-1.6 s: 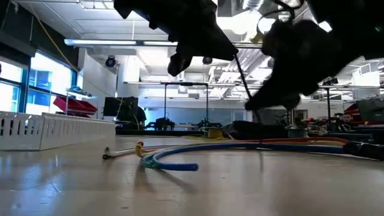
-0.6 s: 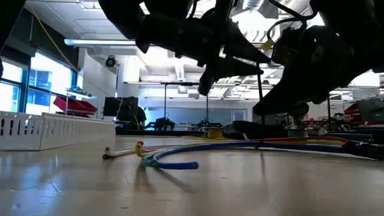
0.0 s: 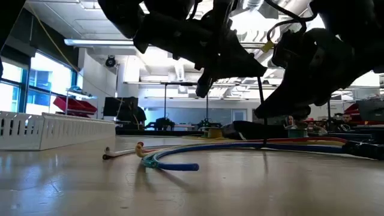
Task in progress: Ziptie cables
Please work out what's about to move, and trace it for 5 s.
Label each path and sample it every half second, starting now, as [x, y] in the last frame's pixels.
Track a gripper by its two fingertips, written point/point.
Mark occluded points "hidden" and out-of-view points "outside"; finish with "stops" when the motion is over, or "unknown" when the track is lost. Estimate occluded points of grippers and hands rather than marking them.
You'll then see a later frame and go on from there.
black zip tie: [263, 111] [266, 114] [268, 116] [270, 118] [272, 117] [274, 117] [277, 116] [270, 116] [270, 116] [266, 117] [264, 118]
left gripper: [266, 68]/[263, 74] [268, 78]/[264, 84] [269, 87]/[265, 93] [269, 91]/[265, 96] [268, 92]/[264, 99] [268, 95]/[261, 104] [267, 97]/[258, 109] [270, 90]/[263, 99] [269, 89]/[265, 95] [267, 93]/[264, 99] [267, 94]/[263, 101]
right gripper: [254, 112]/[258, 117] [253, 93]/[257, 102] [252, 75]/[255, 86] [249, 72]/[253, 81] [249, 76]/[254, 83] [252, 79]/[256, 84] [254, 82]/[257, 86] [252, 73]/[255, 78] [253, 75]/[256, 79] [253, 65]/[255, 78] [260, 102]/[266, 111]

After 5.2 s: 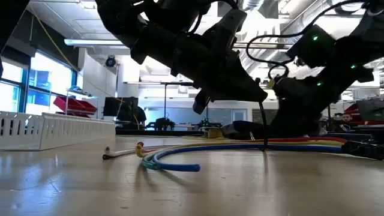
left gripper: [267, 94]/[263, 101] [267, 94]/[263, 101] [266, 93]/[262, 100] [266, 86]/[262, 92] [264, 84]/[260, 90] [263, 82]/[259, 88] [263, 79]/[259, 85] [264, 77]/[261, 83] [265, 75]/[262, 81] stops
right gripper: [264, 131]/[273, 134] [250, 132]/[258, 136] [248, 126]/[254, 130] [251, 121]/[254, 125] [245, 117]/[249, 120] [245, 111]/[249, 115] [245, 110]/[248, 114] [242, 107]/[246, 111] [244, 108]/[247, 112] [251, 115]/[255, 120] [258, 123]/[262, 127]

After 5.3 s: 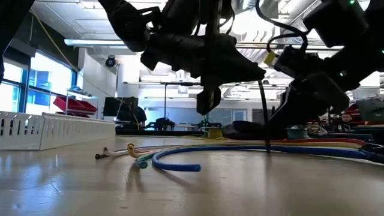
black zip tie: [268, 116] [267, 117] [267, 117] [268, 116] [269, 113] [270, 111] [268, 113] [271, 115] [283, 119] [288, 120] [287, 120]
left gripper: [266, 71]/[263, 78] [266, 71]/[263, 78] [266, 71]/[263, 78] [266, 71]/[263, 78] [266, 71]/[264, 77] [266, 70]/[264, 77] [266, 65]/[263, 72] [268, 64]/[265, 72] [284, 75]/[280, 82] [283, 76]/[280, 84] [282, 81]/[279, 89]
right gripper: [263, 128]/[267, 132] [263, 128]/[268, 134] [263, 128]/[269, 135] [261, 124]/[267, 130] [258, 116]/[263, 121] [255, 108]/[259, 112] [248, 107]/[252, 111] [248, 106]/[252, 110] [256, 108]/[260, 113] [258, 102]/[262, 108] [253, 96]/[257, 101]

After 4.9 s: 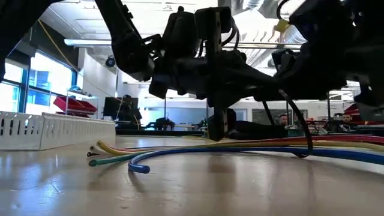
black zip tie: [287, 120] [287, 121] [289, 119] [289, 118] [288, 119] [288, 120] [288, 121] [289, 122] [285, 118] [279, 110] [280, 107]
left gripper: [282, 81]/[279, 89] [282, 82]/[279, 89] [281, 82]/[278, 89] [281, 82]/[278, 89] [278, 85]/[277, 93] [278, 88]/[277, 96] [278, 88]/[277, 96] [278, 88]/[277, 96] [277, 84]/[275, 92] [274, 76]/[273, 85] [274, 73]/[272, 84]
right gripper: [253, 95]/[257, 100] [254, 100]/[257, 105] [257, 95]/[260, 101] [259, 88]/[263, 94] [260, 81]/[264, 87] [261, 84]/[265, 91] [264, 95]/[271, 108] [269, 111]/[276, 120] [266, 111]/[270, 117] [258, 95]/[262, 101] [253, 82]/[257, 88]

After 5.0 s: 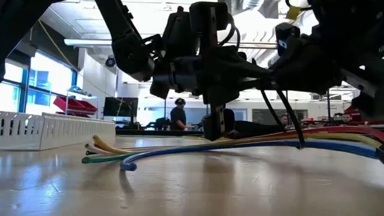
black zip tie: [280, 107] [281, 109] [281, 110] [281, 111] [283, 113] [286, 115] [289, 118] [294, 122] [299, 126] [303, 128] [306, 130]
bundle of multicolored cables: [245, 144] [243, 148] [243, 148] [242, 149] [240, 150] [239, 150] stops
left gripper: [274, 73]/[272, 84] [275, 74]/[273, 85] [276, 74]/[274, 84] [277, 75]/[275, 82] [278, 76]/[276, 84] [279, 77]/[277, 85] [283, 80]/[280, 88] [288, 86]/[285, 95] [294, 92]/[291, 102] [297, 97]/[293, 106] [298, 100]/[294, 110]
right gripper: [253, 82]/[257, 88] [254, 80]/[259, 87] [258, 97]/[263, 102] [262, 108]/[267, 113] [268, 99]/[273, 104] [274, 90]/[279, 94] [285, 91]/[291, 95] [302, 105]/[311, 112] [319, 119]/[331, 129] [324, 122]/[335, 134] [320, 116]/[329, 132]

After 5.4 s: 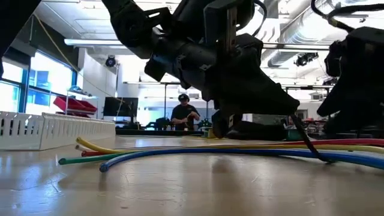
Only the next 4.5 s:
black zip tie: [308, 132] [313, 133] [315, 133] [323, 128] [325, 124] [321, 121] [317, 118] [310, 118] [316, 106] [323, 116]
left gripper: [299, 103]/[295, 112] [299, 104]/[294, 114] [299, 105]/[294, 114] [299, 105]/[294, 115] [301, 96]/[296, 105] [303, 80]/[299, 89] [306, 64]/[302, 73] [304, 64]/[301, 73] [325, 37]/[323, 46] [326, 65]/[323, 75]
right gripper: [317, 112]/[324, 130] [359, 116]/[368, 129] [363, 125]/[369, 132] [344, 111]/[349, 116] [325, 110]/[330, 115] [308, 124]/[313, 128] [292, 137]/[297, 142] [280, 126]/[286, 130] [286, 121]/[292, 126] [292, 119]/[298, 125]

